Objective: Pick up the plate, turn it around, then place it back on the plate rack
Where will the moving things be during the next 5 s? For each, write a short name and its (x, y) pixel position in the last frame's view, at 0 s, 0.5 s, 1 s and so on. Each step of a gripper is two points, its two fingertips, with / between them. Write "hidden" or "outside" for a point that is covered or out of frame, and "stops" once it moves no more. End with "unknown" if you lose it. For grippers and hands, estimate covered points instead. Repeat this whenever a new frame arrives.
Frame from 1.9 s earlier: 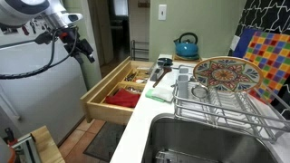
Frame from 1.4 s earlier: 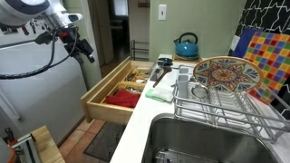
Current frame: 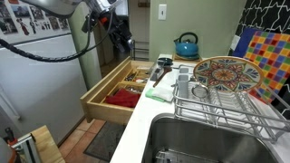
gripper: (133, 49)/(124, 52) (152, 51)/(146, 52) (170, 53)/(168, 52) (182, 55)/(180, 53) (195, 57)/(196, 51) (203, 61)/(204, 51) (206, 67)/(208, 56) (210, 68)/(212, 61) (212, 65)/(213, 61) (214, 61)/(214, 58) (215, 57)/(215, 56)

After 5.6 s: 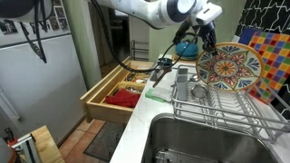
colorful patterned plate: (230, 67) (229, 65) (226, 60) (222, 57) (223, 55) (222, 52) (217, 52) (214, 54) stops
gripper: (215, 55)/(215, 54) (214, 51)/(214, 50) (212, 47)/(212, 47) (209, 44)/(209, 43) (210, 42)/(210, 41) (211, 37)/(210, 36) (209, 35)/(208, 34) (206, 36)/(205, 36) (206, 37)/(205, 37) (210, 35)/(208, 35) (211, 35)/(210, 35)

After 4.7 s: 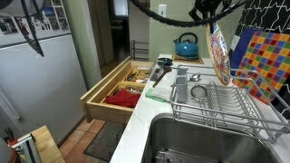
colorful patterned plate: (218, 53) (214, 55) (211, 57) (212, 58) (216, 57) (217, 55) (215, 56) (217, 57) (217, 59) (216, 63) (215, 66)
gripper: (212, 33)/(210, 34) (209, 37)/(207, 37) (204, 39)/(202, 40) (205, 40)/(203, 41) (210, 43)/(209, 43) (211, 44)/(210, 44) (211, 44)/(211, 44) (214, 45)/(214, 45) (213, 47)/(213, 47) (213, 51)/(213, 52) (213, 54)/(213, 55)

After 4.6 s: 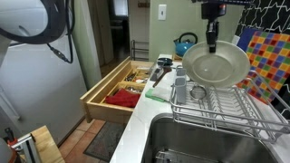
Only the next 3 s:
colorful patterned plate: (216, 64) (215, 67) (215, 68) (208, 67) stops
gripper: (213, 52)/(213, 52) (213, 55)/(213, 56) (214, 56)/(213, 58) (215, 54)/(213, 59) (217, 45)/(216, 52) (223, 20)/(219, 26) (219, 13)/(206, 17)

